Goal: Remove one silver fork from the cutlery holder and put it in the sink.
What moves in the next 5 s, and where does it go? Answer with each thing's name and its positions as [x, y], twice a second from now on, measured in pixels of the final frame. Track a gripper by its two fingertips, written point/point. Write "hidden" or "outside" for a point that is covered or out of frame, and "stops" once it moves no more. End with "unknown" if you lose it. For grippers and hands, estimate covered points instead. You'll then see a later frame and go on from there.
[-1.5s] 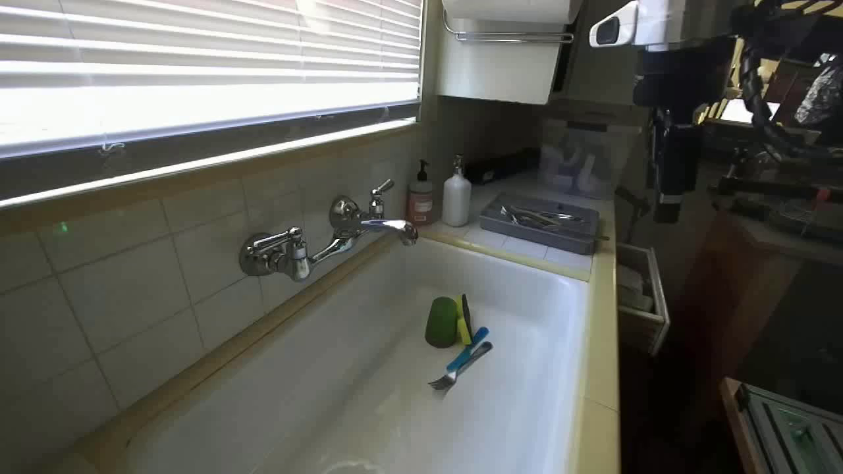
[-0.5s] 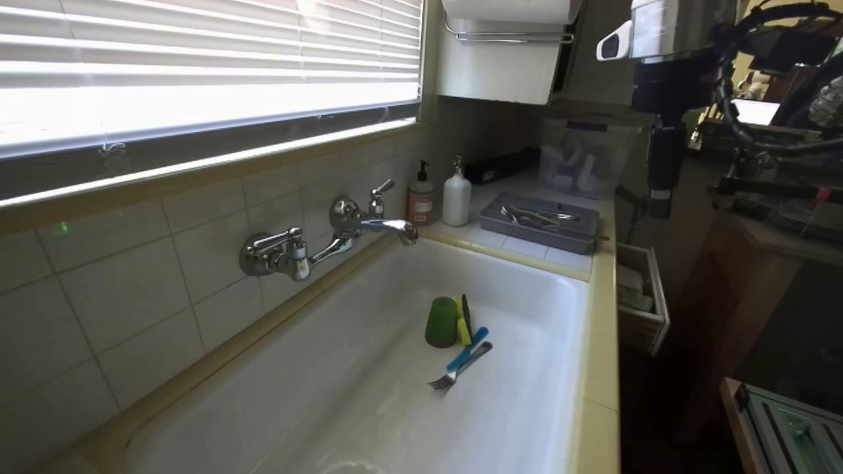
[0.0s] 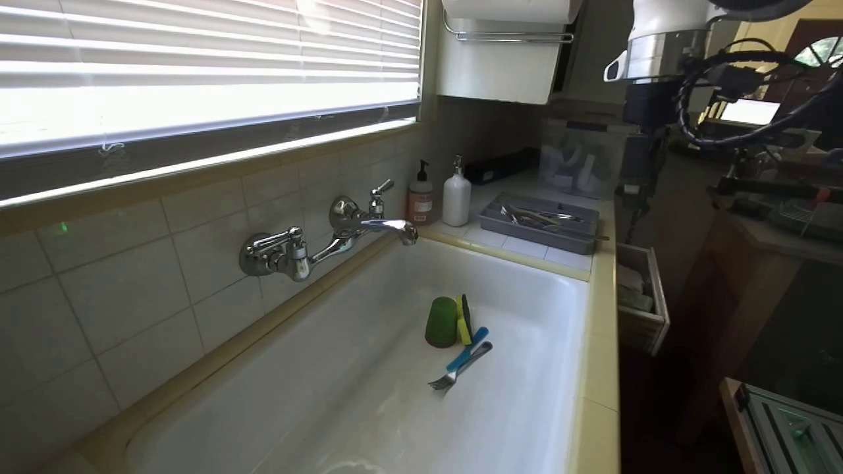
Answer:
gripper: [646, 196]/[632, 210] [628, 204]/[612, 218] [603, 191]/[576, 200] [588, 194]/[558, 198] [571, 206]/[542, 205] [569, 205]/[540, 203] [566, 196]/[538, 194] [564, 195]/[541, 198] [567, 205]/[548, 212] [570, 216]/[551, 227] [571, 220]/[555, 231]

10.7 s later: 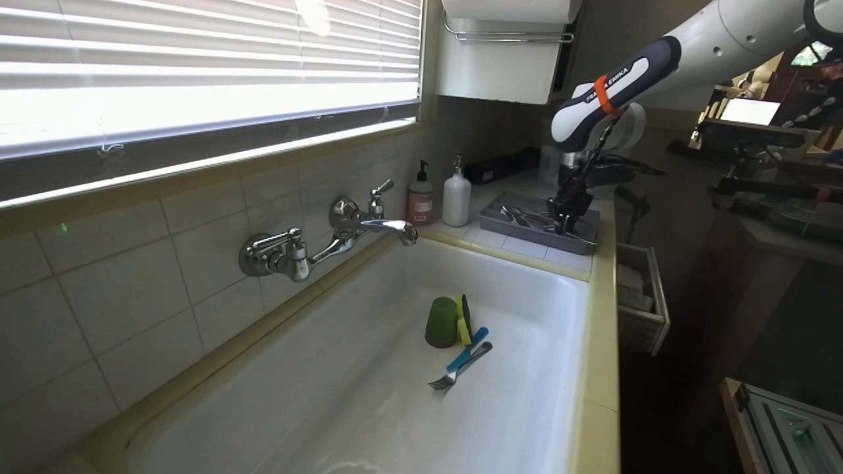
silver fork: [568, 232] [565, 232] [563, 233] [562, 233] [563, 233] [565, 233] [565, 233] [561, 222] [543, 215] [511, 238] [481, 302]
gripper: [570, 231]/[560, 234] [570, 230]/[558, 233] [561, 233]/[558, 233] [572, 231]/[555, 234] [567, 229]/[554, 232] [562, 235]/[555, 236] [561, 236]/[559, 236] [559, 225]/[557, 226] [536, 208]/[534, 208] [506, 229]/[504, 229] [490, 255]/[489, 255]

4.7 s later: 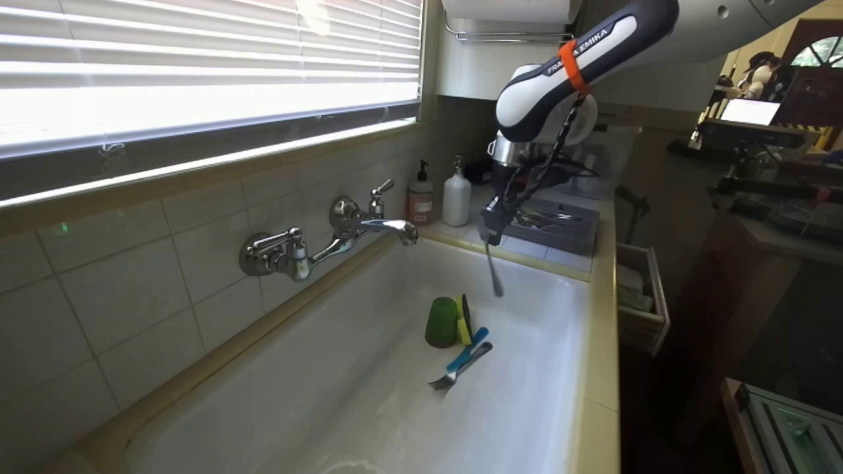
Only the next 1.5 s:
silver fork: [491, 262] [472, 336] [469, 343] [469, 344]
gripper: [495, 244]/[494, 245] [488, 253]/[487, 254] [488, 246]/[485, 247] [513, 226]/[500, 231]

